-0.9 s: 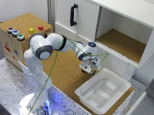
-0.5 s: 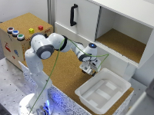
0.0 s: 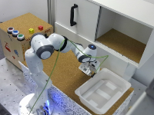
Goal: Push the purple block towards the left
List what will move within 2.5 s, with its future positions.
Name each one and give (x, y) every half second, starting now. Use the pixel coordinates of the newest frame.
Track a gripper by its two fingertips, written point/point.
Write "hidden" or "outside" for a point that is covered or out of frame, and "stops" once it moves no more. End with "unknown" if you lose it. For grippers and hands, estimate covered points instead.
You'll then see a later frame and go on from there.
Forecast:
gripper: (90, 70)/(90, 70) (87, 70)/(87, 70) (85, 68)/(85, 68) (83, 66)/(83, 66) (78, 64)/(78, 64) (72, 61)/(71, 61)

